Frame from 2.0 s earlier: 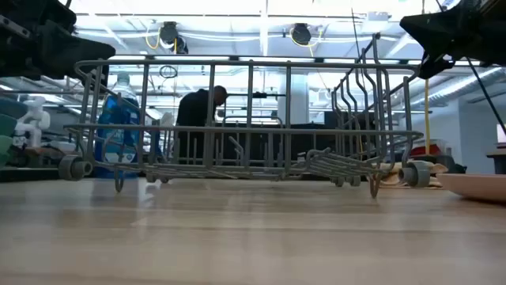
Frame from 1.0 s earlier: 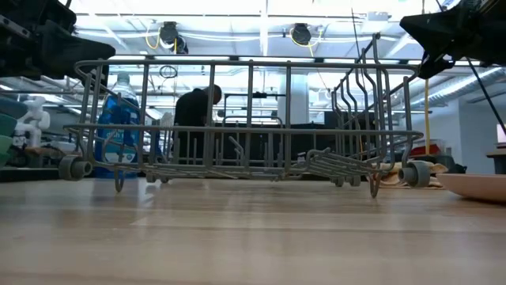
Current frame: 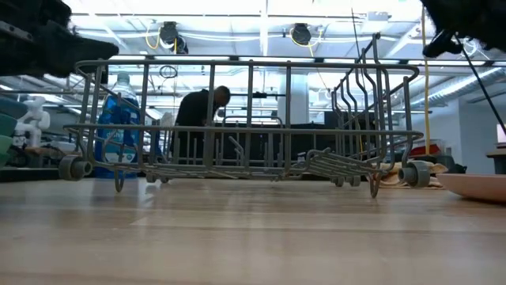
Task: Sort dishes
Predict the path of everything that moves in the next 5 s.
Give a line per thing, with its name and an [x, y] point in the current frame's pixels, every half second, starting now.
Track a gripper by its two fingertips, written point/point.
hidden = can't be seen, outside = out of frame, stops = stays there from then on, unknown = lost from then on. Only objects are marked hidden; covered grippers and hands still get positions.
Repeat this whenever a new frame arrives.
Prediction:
robot's left gripper: [118, 45]/[118, 45] outside outside outside outside outside outside outside outside outside outside

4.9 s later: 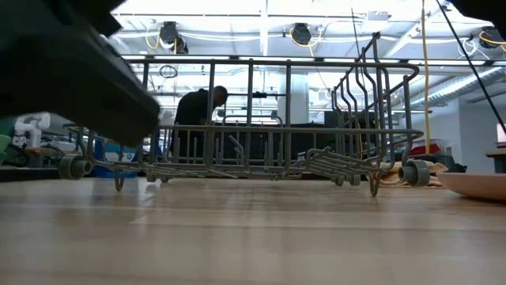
blue plate: hidden [12, 118] [17, 95] [69, 53] [150, 10] [185, 5] [197, 9] [201, 12] [206, 16] [209, 18] [204, 18]
dark green bowl: [4, 125] [3, 135] [4, 142] stops
light green bowl: [3, 148] [3, 155] [5, 159] stops

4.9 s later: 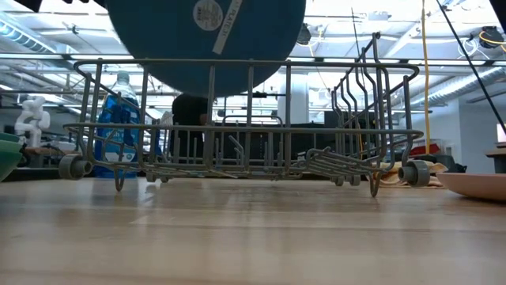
blue plate: [206, 18] [198, 16] [179, 25] [158, 36] [154, 41] [145, 54] [134, 68] [129, 77] [125, 80] [121, 81] [117, 82]
gray wire dish rack: [244, 122] [244, 122] [244, 122] [244, 122] [244, 122] [244, 122] [232, 121] [225, 120] stops
robot's left gripper: outside outside outside outside outside outside [139, 0]/outside [135, 17]/[142, 10] [124, 18]/[131, 9] [100, 26]/[121, 2] [85, 20]/outside

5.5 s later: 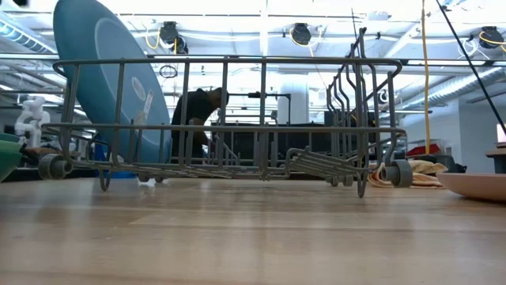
dark green bowl: [4, 142] [4, 142] [4, 142] [4, 142] [5, 135] [7, 128] [8, 123] [9, 133] [24, 80] [40, 61] [45, 59]
light green bowl: [5, 159] [5, 159] [5, 159] [5, 159] [5, 156] [5, 152] [7, 148] [8, 159] [13, 162] [17, 164] [17, 164]

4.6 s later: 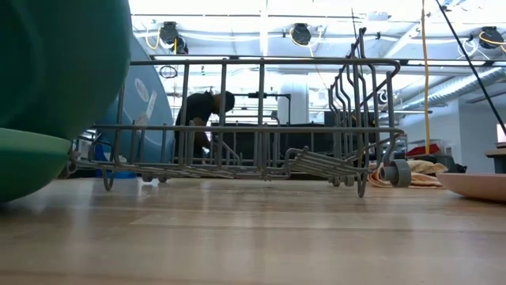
blue plate: [115, 84] [115, 84] [122, 87] [130, 91] [134, 93] [134, 93] [134, 93] [134, 93] [134, 93] [132, 93] [128, 94]
dark green bowl: [43, 59] [45, 59] [49, 48] [54, 33] [48, 45] [66, 23] [112, 5] [172, 7] [186, 36] [188, 60] [186, 67]

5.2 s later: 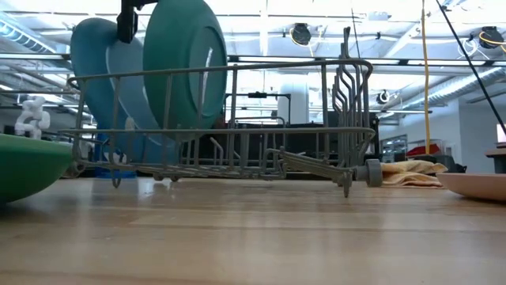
dark green bowl: [185, 69] [188, 63] [184, 60] [179, 58] [176, 64] [171, 68] [171, 68] [168, 66] [155, 61] [136, 55] [137, 57]
gray wire dish rack: [220, 122] [220, 122] [220, 122] [220, 122] [220, 122] [210, 121] [209, 121] [209, 121] [209, 121] [209, 121] [201, 121]
robot's left gripper: outside outside outside outside outside outside [181, 4]/outside outside outside outside outside
robot's right gripper: outside outside outside [215, 34]/[215, 34] [202, 40]/[202, 40] [198, 41]/[198, 41] [197, 41]/[197, 41] [198, 44]/[198, 44] [199, 46]/[199, 46] [199, 46]/[199, 46] [194, 39]/[194, 39]

